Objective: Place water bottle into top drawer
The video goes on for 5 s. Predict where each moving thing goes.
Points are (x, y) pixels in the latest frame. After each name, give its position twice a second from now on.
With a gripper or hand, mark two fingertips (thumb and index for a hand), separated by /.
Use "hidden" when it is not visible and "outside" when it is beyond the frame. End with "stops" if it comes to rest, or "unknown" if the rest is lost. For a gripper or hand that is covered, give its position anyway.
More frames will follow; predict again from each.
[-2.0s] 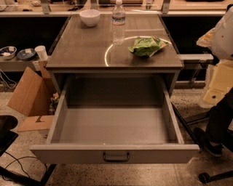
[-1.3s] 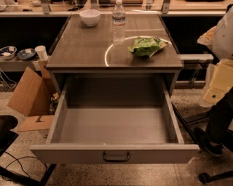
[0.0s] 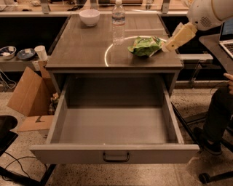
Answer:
robot gripper: (164, 49)/(183, 2) (162, 49)/(183, 2) (154, 45)/(181, 3) (139, 36)/(163, 11) (130, 35)/(154, 15) (124, 33)/(148, 15) (120, 30)/(142, 12) (118, 26)/(136, 12) (116, 23)/(130, 12) (114, 20)/(124, 12) (113, 19)/(120, 14)
human hand: (232, 75)/(224, 74) (232, 77)/(226, 76) (232, 81)/(228, 80) (232, 83)/(230, 82) outside outside outside outside outside outside outside

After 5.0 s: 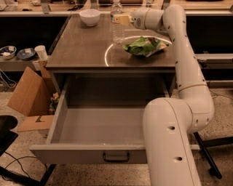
clear water bottle: (118, 22) (118, 22) (121, 14) (130, 1) hidden hidden (154, 15) (137, 50) (119, 84) (116, 85) (107, 89)
robot gripper: (113, 19)/(120, 14) (114, 18)/(121, 13) (116, 10)/(123, 5) outside outside outside (149, 4)/(160, 0) (131, 43)/(142, 37) (113, 82)/(125, 73) (110, 83)/(121, 74) (101, 87)/(112, 79)

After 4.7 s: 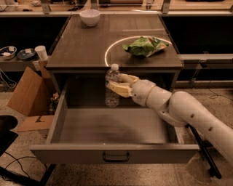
clear water bottle: (113, 87) (103, 90) (98, 94) (95, 98) (93, 101) (92, 103) (91, 105) (91, 105) (92, 104) (101, 100) (111, 95)
robot gripper: (107, 85)/(119, 76) (98, 89)/(109, 80) (93, 93)/(104, 84) (90, 97)/(100, 87) (88, 101)/(98, 90) (87, 102)/(97, 92) (87, 104)/(96, 94) (87, 104)/(97, 94) (86, 104)/(100, 91) (87, 107)/(104, 88) (88, 110)/(108, 84)

